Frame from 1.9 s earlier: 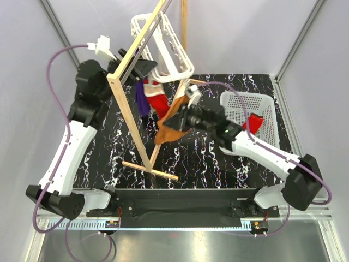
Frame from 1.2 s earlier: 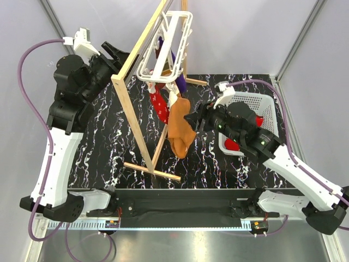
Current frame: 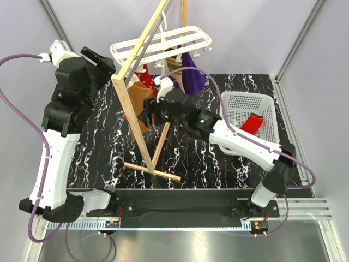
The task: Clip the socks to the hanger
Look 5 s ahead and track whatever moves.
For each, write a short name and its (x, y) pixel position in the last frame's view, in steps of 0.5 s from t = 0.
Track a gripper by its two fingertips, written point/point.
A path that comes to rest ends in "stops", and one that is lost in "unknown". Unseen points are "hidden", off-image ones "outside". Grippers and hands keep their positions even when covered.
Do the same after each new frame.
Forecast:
orange socks: (139, 106) (142, 111) (157, 114) (147, 110) (127, 103) (134, 101) (134, 106) (139, 100) (140, 99) (133, 103) (134, 103)
purple socks: (191, 74) (177, 70) (175, 74) (179, 72) (185, 71) (184, 75) stops
red patterned sock: (145, 81) (135, 92) (140, 90) (141, 85) (138, 78) (142, 78) (140, 83) stops
brown striped sock: (174, 68) (161, 75) (162, 70) (166, 65) (172, 70) (171, 74) stops
robot's left gripper: (100, 71)/(110, 60) (102, 59)/(111, 51) (106, 69)/(110, 61) (103, 77)/(107, 68) (116, 75)/(116, 74) (135, 72)/(135, 72) (149, 70)/(150, 69) (148, 67)/(149, 65) stops
robot's right gripper: (139, 116)/(151, 111) (175, 111)/(187, 108) (166, 94)/(170, 93) (137, 80)/(140, 78) (134, 87)/(139, 85) (153, 86)/(160, 84) (186, 98)/(196, 94) (170, 80)/(181, 74) (160, 74)/(173, 67) (158, 71)/(169, 64) (158, 68)/(166, 63)

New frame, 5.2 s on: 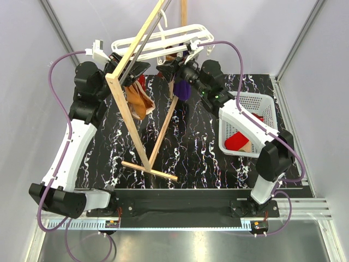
white clip hanger: (162, 44) (162, 43) (167, 43) (169, 44) (170, 44) (170, 44) (171, 44) (172, 44) (171, 45) (170, 46) (167, 48)
orange socks: (139, 100) (133, 105) (139, 105) (142, 111) (143, 111) (139, 113) (141, 111) (139, 114) (137, 111) (134, 111) (131, 110)
purple socks: (183, 74) (183, 74) (185, 74) (183, 74) (183, 74) (184, 74) (186, 75) (188, 75) (191, 77) (191, 79) (188, 82)
red patterned sock: (140, 81) (141, 81) (146, 81) hidden (149, 83) (143, 85) (148, 84) (143, 85) (142, 85) (141, 85) (139, 84)
brown striped sock: (171, 74) (171, 73) (173, 74) (172, 75) (173, 75) (174, 75) (175, 75) (177, 74) (178, 74) (176, 74) (174, 75)
robot's left gripper: (147, 65)/(148, 63) (149, 67)/(150, 65) (156, 70)/(160, 68) (168, 66)/(173, 66) (166, 65)/(172, 64) (163, 67)/(171, 65) (156, 72)/(166, 69) (160, 71)/(169, 68) (166, 68)/(167, 68) (163, 68)/(165, 67) (158, 69)/(160, 68)
robot's right gripper: (157, 67)/(164, 63) (160, 65)/(161, 65) (164, 70)/(165, 70) (167, 76)/(168, 76) (167, 78)/(168, 78) (167, 79)/(168, 78) (166, 79)/(167, 78) (166, 79)/(167, 78) (166, 80)/(168, 79) (195, 96)/(208, 93) (247, 118)/(256, 122)

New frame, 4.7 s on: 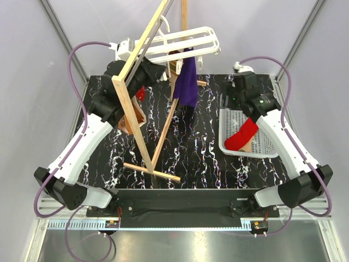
plain red sock: (244, 133) (244, 133) (244, 133) (245, 133) (246, 131) (247, 121) (244, 129) (241, 133) (239, 134) stops
tan striped sock: (246, 139) (246, 139) (246, 139) (247, 139) (247, 135) (245, 125) (241, 125) (240, 126) stops
orange socks: (131, 114) (130, 108) (130, 114) (131, 112) (131, 111) (137, 107) (137, 107) (136, 108) stops
purple socks: (186, 80) (188, 83) (186, 83) (188, 83) (189, 84) (188, 83) (188, 83) (190, 83) stops
red patterned sock: (139, 85) (139, 84) (142, 84) (144, 83) stops
robot's right gripper: (222, 102)/(235, 103) (246, 121)/(253, 125) (246, 116)/(250, 119) (249, 120)/(249, 120) (255, 116)/(255, 116) (257, 98)/(257, 98) (251, 111)/(251, 111) (239, 123)/(243, 125) (235, 118)/(244, 122) (234, 121)/(240, 124) (233, 125)/(237, 126)

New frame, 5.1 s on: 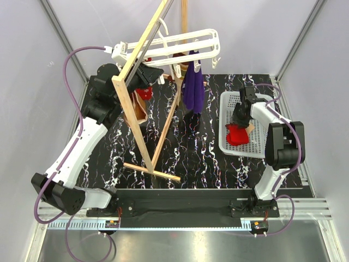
plain red sock: (238, 135) (238, 135) (238, 134) (232, 124) (185, 118) (178, 118) (170, 117) (169, 116) (166, 115) (167, 115) (172, 115)
robot's right gripper: (232, 126)/(238, 127) (233, 130)/(235, 131) (239, 124)/(239, 124) (231, 106)/(231, 106) (185, 102)/(185, 102) (171, 100)/(171, 100) (165, 99)/(165, 99) (161, 100)/(161, 100) (161, 104)/(161, 104) (161, 103)/(161, 103) (167, 103)/(167, 103)

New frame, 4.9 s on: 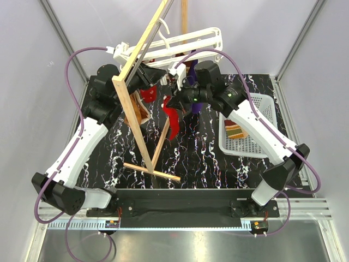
plain red sock: (172, 117) (173, 104) (171, 105) (172, 110) (170, 108) (168, 107) (170, 106) (168, 105) (168, 105) (166, 104) (161, 100)
robot's left gripper: (164, 72)/(165, 71) (164, 72)/(165, 71) (164, 72)/(165, 71) (164, 72)/(165, 72) (164, 72)/(165, 72) (164, 72)/(165, 72) (164, 72)/(165, 72) (164, 72)/(165, 71) (164, 72)/(165, 71) (163, 74)/(168, 72) (161, 78)/(168, 75)
robot's right gripper: (167, 105)/(167, 105) (169, 91)/(169, 91) (167, 91)/(167, 91) (168, 96)/(168, 96) (166, 91)/(166, 91) (166, 89)/(166, 89) (167, 89)/(167, 89) (166, 87)/(166, 87) (164, 84)/(164, 84) (164, 81)/(164, 81) (163, 86)/(167, 82)

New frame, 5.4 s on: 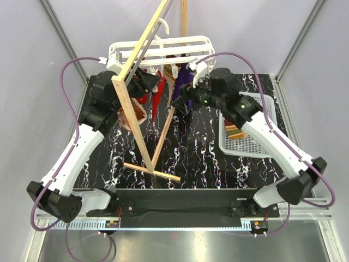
white clip hanger: (162, 52) (162, 53) (164, 53) (171, 53) (175, 52) (177, 50) (177, 50) (177, 49) (177, 49) (175, 49) (174, 49)
wooden rack: (152, 91) (152, 91) (158, 92) (166, 93) (170, 94) stops
plain red sock: (157, 96) (157, 99) (161, 94) (168, 94) (171, 94) (171, 92) (172, 93) (174, 90) (177, 89) (174, 88) (171, 87)
orange socks: (132, 112) (128, 111) (128, 108) (137, 109) (142, 108) (144, 106) (143, 101) (141, 101) (144, 102) (139, 98) (134, 94)
purple socks: (183, 85) (185, 86) (186, 86) (195, 84) (201, 82) (205, 80) (205, 80) (202, 81) (201, 81) (199, 84) (197, 87)
red patterned sock: (142, 88) (136, 87) (140, 86) (147, 86) (152, 85) (156, 84) (153, 83) (150, 82) (149, 80) (151, 79) (152, 78)
brown striped sock: (171, 78) (171, 78) (172, 78) (182, 77) (186, 75) (188, 74) (190, 73) (188, 74) (187, 74) (186, 75) (185, 76)
robot's left gripper: (150, 82)/(159, 77) (147, 86)/(154, 84) (173, 102)/(177, 102) (171, 99)/(176, 98) (149, 88)/(154, 86) (149, 92)/(153, 89) (148, 104)/(152, 102) (180, 113)/(183, 111) (185, 104)/(190, 102) (177, 99)/(183, 96) (177, 99)/(182, 95)
robot's right gripper: (173, 103)/(183, 96) (185, 102)/(198, 96) (201, 101)/(219, 100) (203, 103)/(220, 101) (173, 102)/(181, 101) (159, 108)/(166, 107) (183, 116)/(196, 115) (217, 100)/(237, 104) (217, 89)/(228, 90) (205, 70)/(218, 67) (200, 72)/(210, 68)

